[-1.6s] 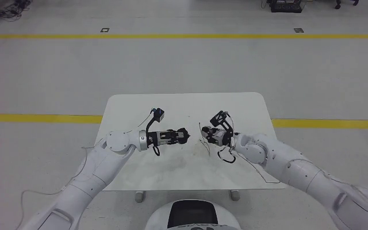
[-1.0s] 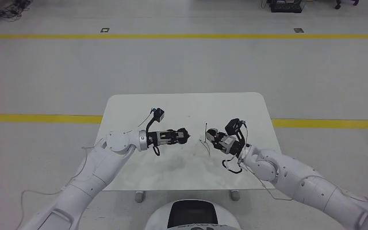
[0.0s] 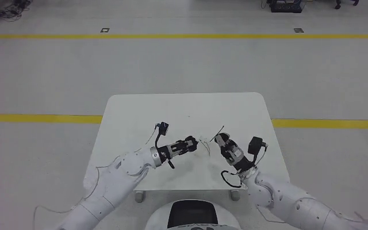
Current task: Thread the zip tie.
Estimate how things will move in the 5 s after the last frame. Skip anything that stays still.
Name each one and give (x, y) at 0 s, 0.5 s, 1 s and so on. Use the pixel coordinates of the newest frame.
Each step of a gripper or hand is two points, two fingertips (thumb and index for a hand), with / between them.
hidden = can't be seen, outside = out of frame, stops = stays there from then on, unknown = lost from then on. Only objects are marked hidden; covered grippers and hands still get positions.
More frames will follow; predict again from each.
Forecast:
black zip tie: (217, 133) (214, 133) (212, 133) (210, 135) (209, 135) (208, 136) (207, 136) (206, 137) stops
hand on the right: (216, 136)/(219, 134) (214, 136)/(216, 134) (211, 136)/(213, 133) (209, 137)/(212, 135) (209, 137)/(211, 135) (208, 138)/(210, 135) (207, 139)/(209, 136) (206, 140)/(209, 137) (206, 143)/(211, 139) (205, 145)/(213, 141) (204, 148)/(216, 143)
robot's right gripper: (217, 135)/(217, 135) (213, 134)/(214, 134) (212, 134)/(212, 134) (210, 135)/(210, 135) (209, 135)/(209, 135) (208, 135)/(209, 135) (207, 137)/(207, 137) (207, 138)/(207, 138) (207, 139)/(207, 139) (205, 140)/(206, 140) (204, 150)/(217, 141)

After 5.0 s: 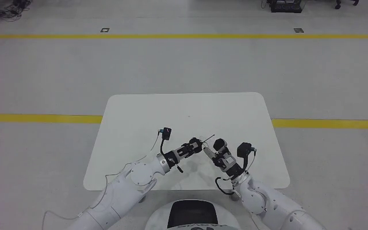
black zip tie: (197, 147) (195, 146) (194, 146) (193, 146) (196, 146) (207, 148) stops
hand on the left: (199, 144)/(202, 143) (196, 143)/(200, 142) (194, 142)/(198, 142) (193, 141)/(197, 142) (195, 142)/(200, 142) (206, 145)/(211, 145) (204, 146)/(210, 146) stops
hand on the right: (204, 148)/(216, 143) (207, 144)/(217, 142) (214, 141)/(219, 142) (236, 143)/(226, 149) (242, 144)/(226, 153) (234, 145)/(216, 156) (234, 141)/(213, 155) (233, 141)/(212, 154) (227, 143)/(212, 151) (220, 145)/(212, 148) (216, 147)/(213, 147)
robot's left gripper: (200, 142)/(200, 142) (199, 140)/(199, 140) (197, 142)/(197, 142) (196, 142)/(195, 142) (198, 141)/(198, 141) (211, 144)/(211, 144) (209, 146)/(209, 145) stops
robot's right gripper: (204, 150)/(217, 141) (205, 149)/(219, 143) (214, 138)/(216, 143) (248, 140)/(228, 152) (245, 143)/(224, 155) (235, 146)/(214, 161) (235, 141)/(210, 159) (236, 139)/(209, 159) (226, 142)/(209, 155) (219, 145)/(209, 153) (217, 147)/(212, 151)

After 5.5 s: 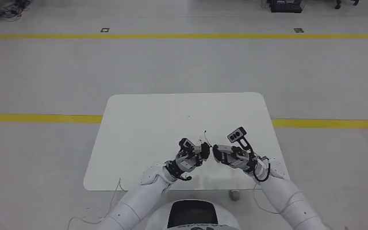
black zip tie: (208, 143) (208, 143) (208, 144) (208, 144) (210, 145) (213, 147) (214, 147) (215, 147) (216, 146) stops
hand on the right: (216, 147)/(214, 147) (216, 147)/(216, 146) (215, 147)/(216, 146) (215, 147)/(216, 145) (216, 147)/(217, 145) (217, 147)/(218, 145) (218, 147)/(219, 145) stops
robot's right gripper: (217, 147)/(212, 151) (216, 149)/(214, 150) (216, 147)/(213, 149) (214, 148)/(213, 148) (214, 148)/(214, 148) (216, 148)/(216, 148) (217, 148)/(217, 148) (217, 147)/(217, 147) stops

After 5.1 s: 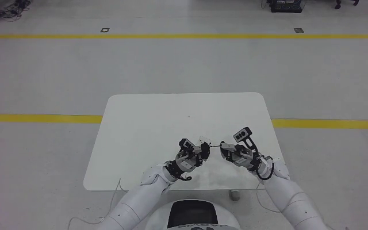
hand on the right: (221, 145)/(221, 144) (221, 145)/(222, 144) (224, 145)/(224, 143) (224, 144)/(225, 143) (225, 144)/(226, 142) (225, 143)/(226, 141) (225, 144)/(226, 142) (225, 144)/(226, 142) (225, 144)/(226, 142) (225, 144)/(227, 142) (231, 140)/(225, 145)
robot's right gripper: (220, 146)/(219, 146) (220, 145)/(220, 146) (223, 145)/(223, 145) (223, 144)/(223, 145) (224, 144)/(223, 144) (224, 143)/(224, 144) (224, 144)/(224, 144) (224, 144)/(224, 144) (224, 144)/(224, 144) (225, 143)/(224, 143) (228, 142)/(226, 143)

